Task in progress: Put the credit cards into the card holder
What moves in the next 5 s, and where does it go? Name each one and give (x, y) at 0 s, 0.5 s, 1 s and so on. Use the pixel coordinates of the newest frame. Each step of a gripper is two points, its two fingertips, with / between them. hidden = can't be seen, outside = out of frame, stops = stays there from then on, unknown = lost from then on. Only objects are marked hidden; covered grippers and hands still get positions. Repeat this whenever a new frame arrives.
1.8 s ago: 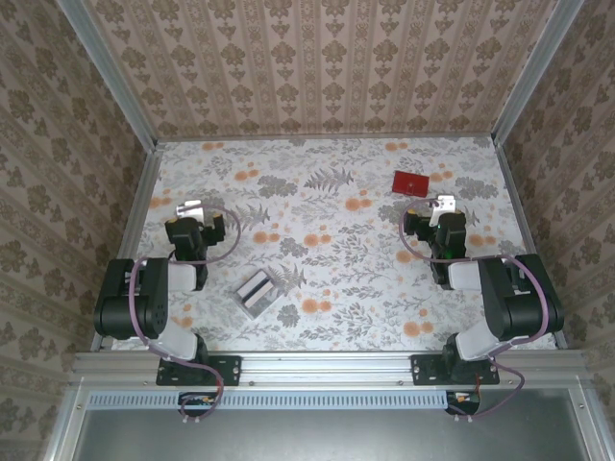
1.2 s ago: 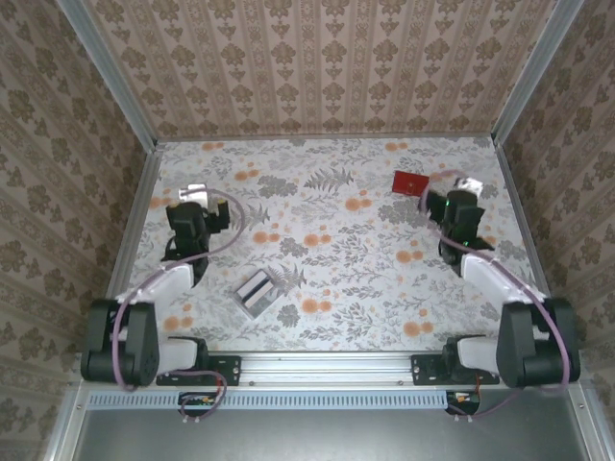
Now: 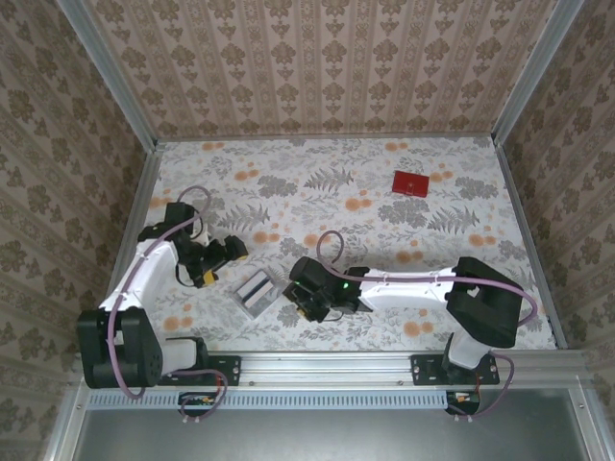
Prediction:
clear plastic card box: (258, 293) (273, 283) (287, 272) (301, 262) (314, 253) (328, 245) (335, 239) stops
red card holder: (410, 183) (410, 183) (410, 183) (410, 183) (410, 183) (410, 183) (410, 183) (411, 183) (408, 196) (399, 227) (378, 248)
robot's left gripper: (218, 277)/(244, 257) (210, 276)/(236, 256) (205, 274)/(231, 254) (206, 275)/(233, 254) (207, 277)/(233, 257) (207, 278)/(234, 257) (207, 277)/(233, 257) (206, 278)/(233, 258) (202, 276)/(229, 256) (204, 277)/(231, 258) (241, 275)/(265, 261)
robot's right gripper: (289, 296)/(299, 307) (273, 300)/(280, 307) (278, 300)/(279, 301) (331, 250)/(331, 250) (355, 235)/(355, 235) (361, 208)/(374, 210) (403, 186)/(417, 190) (404, 187)/(417, 189) (410, 192)/(418, 193) (409, 216)/(416, 217) (383, 257)/(390, 256)

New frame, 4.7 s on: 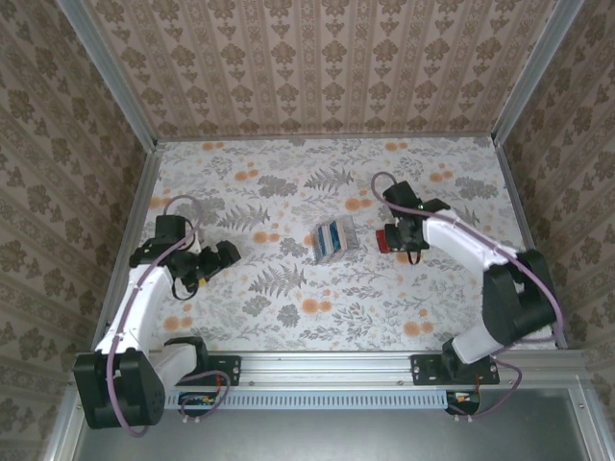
red card holder: (395, 240) (366, 253) (317, 264) (314, 261) (307, 252) (307, 251) (307, 255) (316, 269) (324, 282) (332, 296) (342, 294)
robot's left gripper: (209, 277)/(236, 259) (267, 269)/(288, 257) (304, 259)/(311, 252) (308, 255)/(308, 255) (300, 245)/(301, 245) (302, 246)/(302, 245) (300, 252)/(300, 252) (294, 283)/(307, 279) (300, 282)/(313, 277) (296, 285)/(310, 279) (304, 289)/(316, 285)
robot's right gripper: (397, 244)/(405, 244) (369, 259)/(375, 257) (328, 269)/(330, 265) (323, 265)/(331, 250) (314, 244)/(331, 242) (316, 250)/(324, 250) (334, 255)/(335, 255) (340, 271)/(340, 271) (334, 273)/(335, 273) (370, 279)/(371, 279) (389, 292)/(389, 292)

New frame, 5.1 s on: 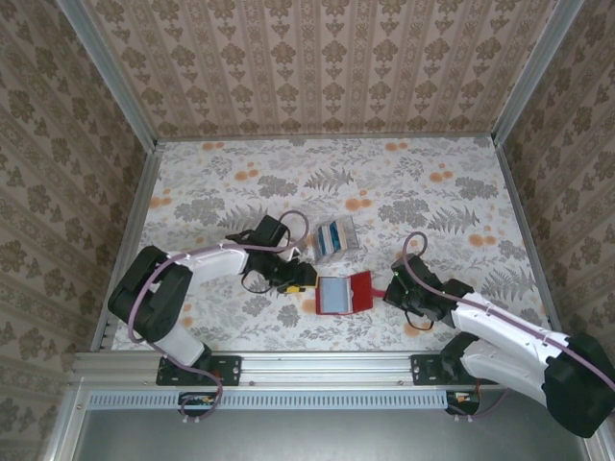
red card holder: (344, 294) (345, 294) (346, 294) (347, 294) (348, 294) (352, 294) (356, 292) (361, 290) (362, 289) (363, 287) (364, 284)
robot's left gripper: (304, 289)/(316, 286) (316, 290)/(321, 288) (310, 291)/(321, 288) (317, 291)/(320, 291) (310, 288)/(321, 286) (321, 292)/(323, 291) (328, 287)/(328, 287) (331, 284)/(331, 284) (334, 281)/(334, 281) (334, 280)/(334, 280) (329, 284)/(329, 284)
robot's right gripper: (391, 293)/(392, 294) (392, 297)/(392, 297) (393, 296)/(393, 296) (392, 293)/(393, 293) (394, 291)/(394, 292) (398, 291)/(398, 292) (390, 282)/(407, 287) (359, 281)/(379, 282) (341, 294)/(362, 293) (343, 296)/(361, 295) (351, 292)/(365, 292)

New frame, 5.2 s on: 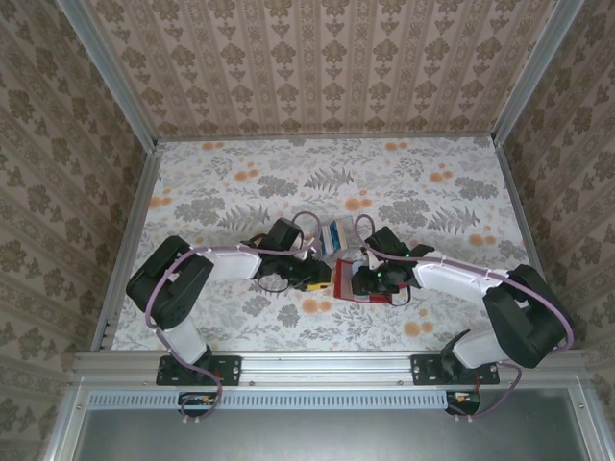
red card holder: (364, 283) (365, 287) (358, 290) (352, 292) (346, 294) (340, 296) (335, 296) stops
robot's left gripper: (326, 286)/(332, 283) (332, 282)/(344, 277) (329, 282)/(342, 277) (321, 282)/(333, 278) (323, 288)/(324, 288) (319, 290)/(320, 290) (311, 290)/(315, 288) (284, 285)/(297, 282) (249, 270)/(268, 266) (225, 272)/(253, 259) (232, 274)/(257, 258)
robot's right gripper: (355, 289)/(364, 290) (352, 294)/(358, 295) (350, 300)/(354, 300) (345, 300)/(349, 300) (339, 296)/(352, 295) (348, 283)/(367, 278) (348, 293)/(362, 290) (348, 256)/(369, 254) (331, 226)/(350, 225) (323, 237)/(342, 236) (317, 239)/(329, 240)

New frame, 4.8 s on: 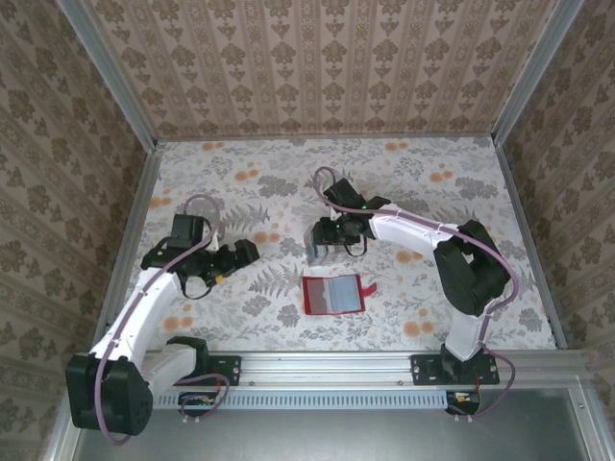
clear plastic card box: (327, 243) (322, 244) (315, 247) stops
teal credit card: (326, 239) (321, 239) (322, 240) (334, 255) (346, 279) (341, 293) (335, 296) (333, 296) stops
robot's left gripper: (231, 272)/(256, 257) (232, 270)/(256, 255) (233, 274)/(257, 258) (252, 280)/(274, 271) (285, 292)/(300, 291) (292, 294)/(303, 294) (292, 295)/(297, 295) stops
robot's right gripper: (318, 239)/(331, 239) (316, 239)/(326, 240) (321, 241)/(323, 241) (334, 243)/(335, 243) (351, 287)/(351, 287) (347, 291)/(347, 291) (342, 293)/(342, 293) (340, 294)/(340, 294) (339, 291)/(340, 292) (338, 289)/(338, 289) (337, 296)/(337, 296)

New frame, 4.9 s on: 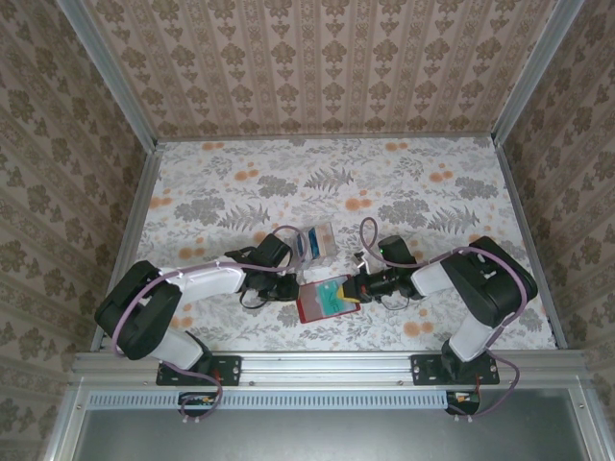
teal credit card: (331, 298) (328, 297) (321, 299) (314, 301) (312, 303) (312, 303) (312, 303) (311, 303) stops
robot's right gripper: (337, 296)/(338, 296) (334, 293)/(335, 293) (327, 296)/(327, 296) (318, 300)/(318, 300) (322, 298)/(327, 299) (338, 297)/(347, 297) (334, 299)/(344, 299) (324, 300)/(328, 301) (310, 298)/(315, 299) (299, 297)/(311, 299) (291, 296)/(303, 297)

